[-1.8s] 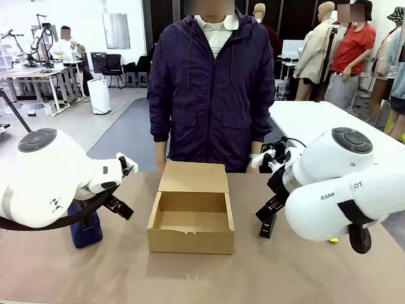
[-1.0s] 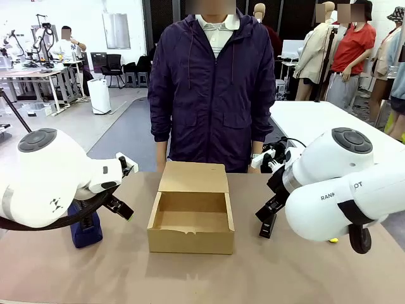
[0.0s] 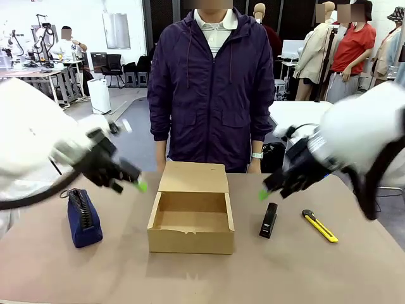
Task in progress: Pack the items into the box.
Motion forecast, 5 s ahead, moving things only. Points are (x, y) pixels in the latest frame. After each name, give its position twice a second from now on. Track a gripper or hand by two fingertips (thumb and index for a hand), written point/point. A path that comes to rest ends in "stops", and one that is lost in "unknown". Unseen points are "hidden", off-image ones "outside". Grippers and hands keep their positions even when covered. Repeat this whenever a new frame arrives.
hand on the left: (165, 172)/(162, 179) (164, 172)/(161, 179) (164, 172)/(161, 179) (162, 172)/(159, 179) (157, 173)/(153, 180) (159, 173)/(155, 180) (162, 172)/(159, 179) (169, 172)/(166, 179) (176, 172)/(173, 179) stops
hand on the right: (248, 174)/(251, 181) (249, 174)/(257, 183) (250, 175)/(263, 186) (250, 177)/(267, 189) (247, 179)/(265, 191) (241, 175)/(255, 184) (234, 170)/(242, 175) (239, 168)/(243, 173) (251, 172)/(255, 178) (248, 174)/(252, 180) (247, 174)/(251, 181)
robot's left gripper: (144, 188)/(123, 190) (38, 115)/(36, 141) outside outside stops
robot's right gripper: (283, 196)/(261, 196) (383, 168)/(380, 143) outside outside outside (327, 174)/(309, 156) (309, 183)/(286, 184) (309, 194)/(282, 194) (280, 210)/(253, 210) (281, 210)/(253, 210) (286, 222)/(260, 211)

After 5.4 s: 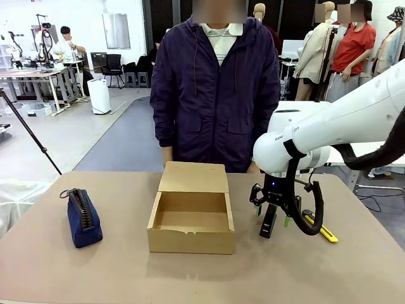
black stapler: (268, 220) (268, 220) (268, 220) (268, 218) (271, 203) (274, 189) (266, 179) (219, 188) (171, 196) (191, 205) (192, 212)
robot's right gripper: (286, 225)/(260, 215) (278, 228)/(254, 217) (275, 228)/(262, 221) (274, 229)/(265, 224) (290, 212)/(279, 209) (302, 199)/(290, 197) (264, 172)/(253, 172) (186, 161)/(179, 166) (169, 199)/(169, 205) (194, 206)/(193, 212) (191, 207)/(189, 214)

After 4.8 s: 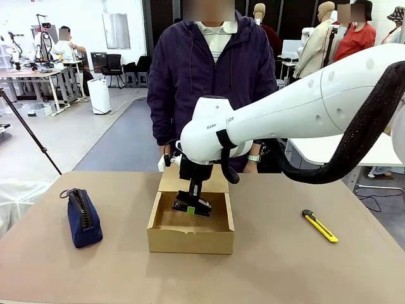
black stapler: (192, 205) (192, 224) stops
hand on the left: (170, 174)/(166, 181) (170, 174)/(167, 181) (170, 174)/(167, 181) (170, 173)/(167, 180) (170, 173)/(167, 180) (171, 172)/(168, 179) (174, 172)/(170, 179) (168, 171)/(165, 178) (163, 171)/(158, 178) stops
hand on the right: (244, 175)/(247, 182) (243, 175)/(247, 182) (242, 175)/(246, 182) (241, 175)/(245, 182) (241, 174)/(244, 181) (246, 173)/(251, 180) (268, 169)/(279, 177) (276, 176)/(293, 186) (281, 184)/(303, 195) (280, 185)/(301, 193) (261, 175)/(273, 175)
robot's right gripper: (192, 207)/(190, 213) (192, 203)/(190, 215) (196, 193)/(191, 208) (270, 164)/(258, 166) (335, 186)/(329, 168) (342, 192)/(337, 171) (340, 190)/(336, 169) (341, 190)/(337, 169) (341, 190)/(337, 169) (330, 201)/(309, 190) (368, 206)/(340, 212)

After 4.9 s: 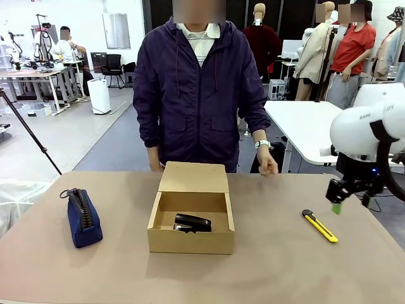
yellow utility knife: (320, 226) (320, 226) (320, 226) (320, 226) (320, 226) (320, 226) (316, 227) (317, 229) (334, 211) (351, 194) (293, 155)
hand on the right: (263, 175)/(275, 174) (254, 175)/(263, 177) (245, 174)/(250, 180) stops
robot's right gripper: (361, 206)/(334, 211) (367, 204)/(340, 211) (351, 211)/(323, 214) (338, 219)/(309, 219) (328, 223)/(302, 223) (324, 222)/(303, 222) (316, 222)/(308, 222) (316, 224)/(308, 224) (331, 200)/(323, 200) (345, 189)/(338, 190) (306, 152)/(299, 154)

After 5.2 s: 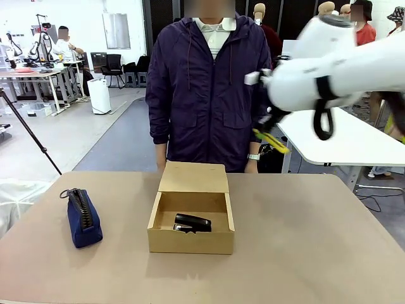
yellow utility knife: (270, 139) (198, 143) (194, 165) (191, 187) (194, 213) (201, 216) stops
hand on the left: (166, 173)/(163, 180) (166, 173)/(163, 180) (166, 173)/(163, 180) (166, 173)/(163, 180) (166, 173)/(163, 180) (166, 173)/(163, 180) (166, 173)/(163, 180) (166, 173)/(163, 180) (166, 171)/(163, 179) (168, 115)/(165, 117) (171, 61)/(171, 54)
hand on the right: (245, 174)/(249, 181) (244, 174)/(248, 181) (245, 174)/(248, 181) (245, 174)/(249, 181) (245, 174)/(249, 181) (245, 174)/(249, 181) (244, 174)/(248, 181) (244, 174)/(248, 181) (244, 173)/(248, 180) (244, 121)/(248, 121) (238, 67)/(240, 62)
robot's right gripper: (261, 132)/(256, 135) (189, 141)/(186, 145) (184, 185)/(183, 189) (186, 193)/(184, 198) (184, 193)/(181, 202) (190, 184)/(185, 199) (247, 161)/(238, 167) (343, 173)/(340, 162) (353, 183)/(351, 169) (356, 181)/(354, 167) (355, 181)/(354, 167)

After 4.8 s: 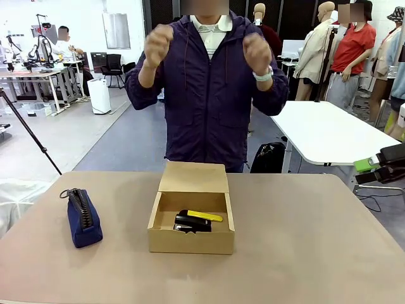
hand on the left: (168, 39)/(170, 29) (175, 94)/(172, 92) (182, 150)/(175, 156) (188, 164)/(182, 173) (181, 153)/(177, 159) (173, 157)/(170, 162) (168, 170)/(165, 176) (167, 173)/(163, 180) stops
hand on the right: (246, 47)/(247, 38) (225, 98)/(230, 98) (205, 150)/(213, 159) (198, 160)/(205, 171) (216, 155)/(221, 161) (230, 160)/(234, 166) (240, 171)/(244, 178) (246, 174)/(250, 180) stops
robot's left gripper: outside outside outside (73, 153)/(67, 181) (101, 155)/(94, 180) (116, 149)/(109, 174) (153, 167)/(145, 188) (165, 172)/(158, 190) (170, 173)/(166, 188) (173, 174)/(170, 187) (172, 169)/(170, 179)
robot's right gripper: (355, 181)/(354, 167) (355, 181)/(354, 167) (354, 181)/(353, 167) (305, 169)/(300, 151) (279, 173)/(270, 156) (268, 178)/(258, 162) (243, 184)/(233, 167) (232, 194)/(222, 175) (226, 192)/(217, 173) (223, 186)/(216, 171) (223, 179)/(218, 167)

